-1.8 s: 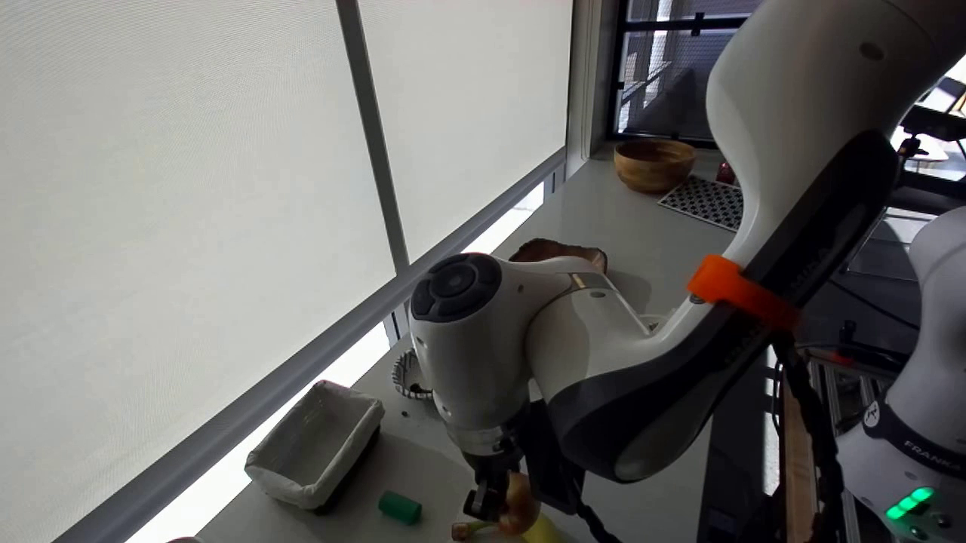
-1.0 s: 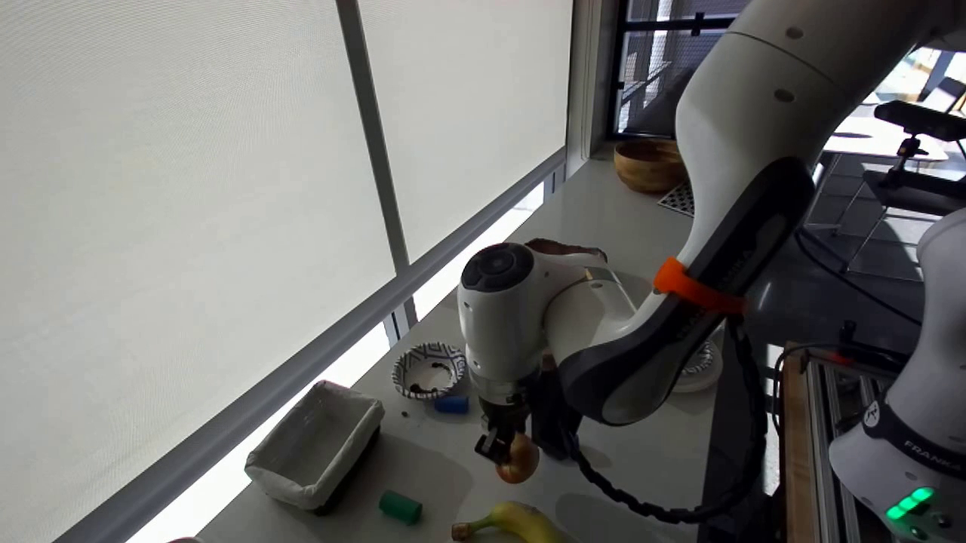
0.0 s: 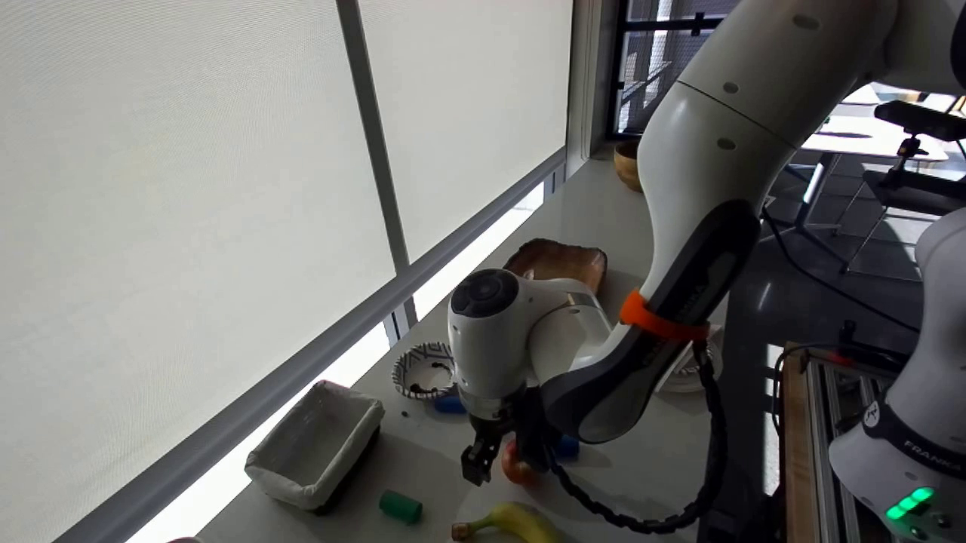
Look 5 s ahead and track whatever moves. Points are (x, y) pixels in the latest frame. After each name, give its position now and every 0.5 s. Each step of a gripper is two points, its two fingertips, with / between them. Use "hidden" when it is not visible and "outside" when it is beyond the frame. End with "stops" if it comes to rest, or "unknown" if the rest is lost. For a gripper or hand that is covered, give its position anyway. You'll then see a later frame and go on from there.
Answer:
gripper: (509, 428)/(485, 474) (491, 434)/(464, 486) (450, 470)/(417, 532) outside outside outside outside outside outside outside outside

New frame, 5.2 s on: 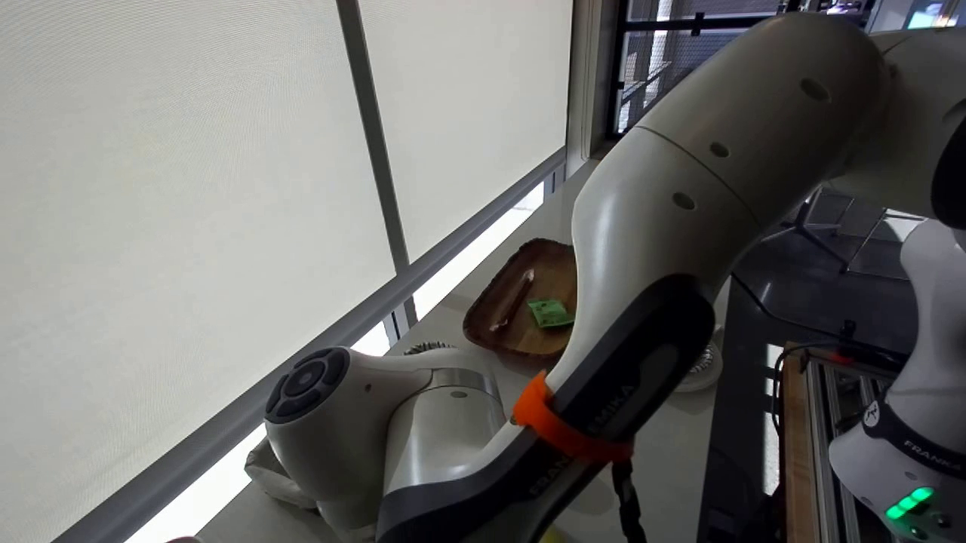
small pink block: hidden hidden (460, 446) (471, 454) (482, 472) (493, 481) (499, 479) (503, 477) hidden hidden hidden
gripper: outside (459, 473)/(447, 495) (470, 438)/(460, 455) (476, 442)/(468, 459) (482, 463)/(475, 481) (493, 468)/(485, 486) (502, 458)/(490, 483) (492, 437)/(463, 488) (524, 484)/(481, 538) (570, 523)/outside (559, 500)/outside

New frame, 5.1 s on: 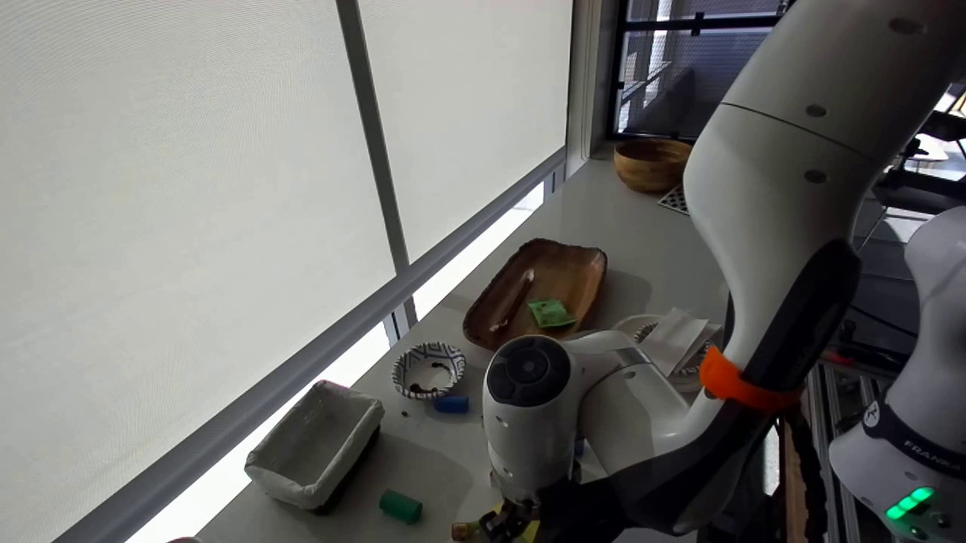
gripper: (554, 501)/outside (548, 515)/outside (545, 525)/outside (539, 536)/outside outside (547, 539)/outside (498, 537)/outside outside outside outside outside

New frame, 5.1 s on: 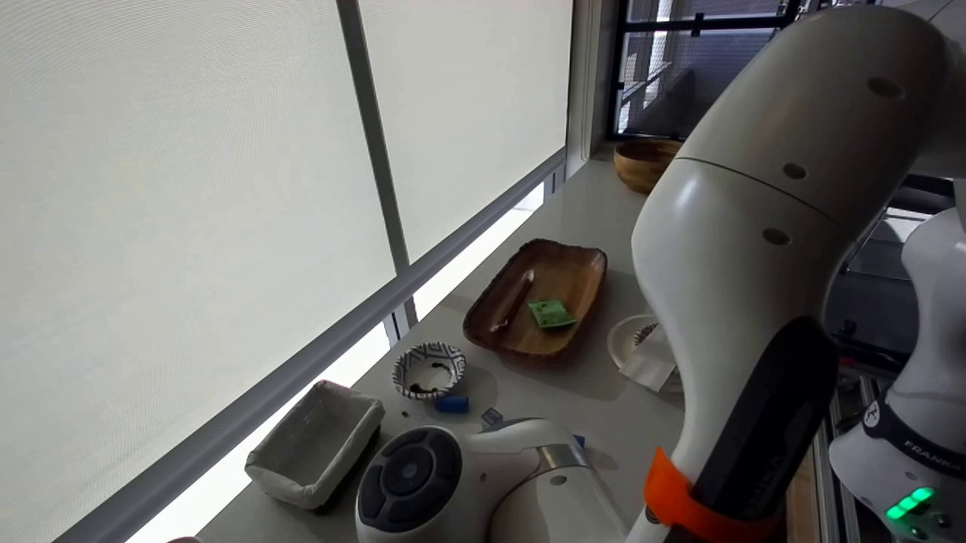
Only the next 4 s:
gripper: outside outside outside outside outside (411, 526)/outside (443, 508)/outside (477, 477)/outside (499, 462)/outside

